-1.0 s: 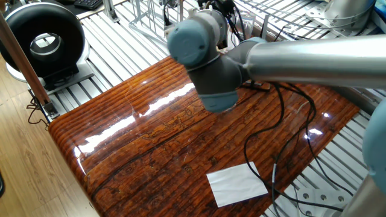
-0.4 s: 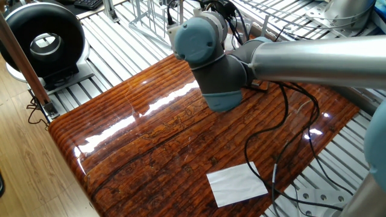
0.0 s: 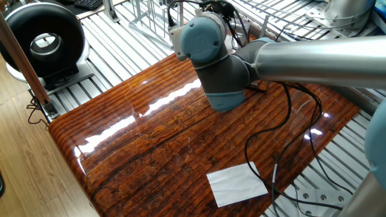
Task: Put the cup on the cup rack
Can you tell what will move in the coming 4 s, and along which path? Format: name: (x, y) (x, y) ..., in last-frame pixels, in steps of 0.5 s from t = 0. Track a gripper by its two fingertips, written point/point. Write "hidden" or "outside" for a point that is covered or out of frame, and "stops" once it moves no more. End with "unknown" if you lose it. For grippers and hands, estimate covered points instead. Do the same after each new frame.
gripper: (215, 31)/(212, 21) (213, 37)/(210, 26) (219, 48)/(216, 36) (220, 57)/(217, 46) (218, 56)/(215, 45) (212, 63)/(212, 60) (208, 79)/(208, 79) (200, 89)/(200, 89) (202, 85)/(202, 85)

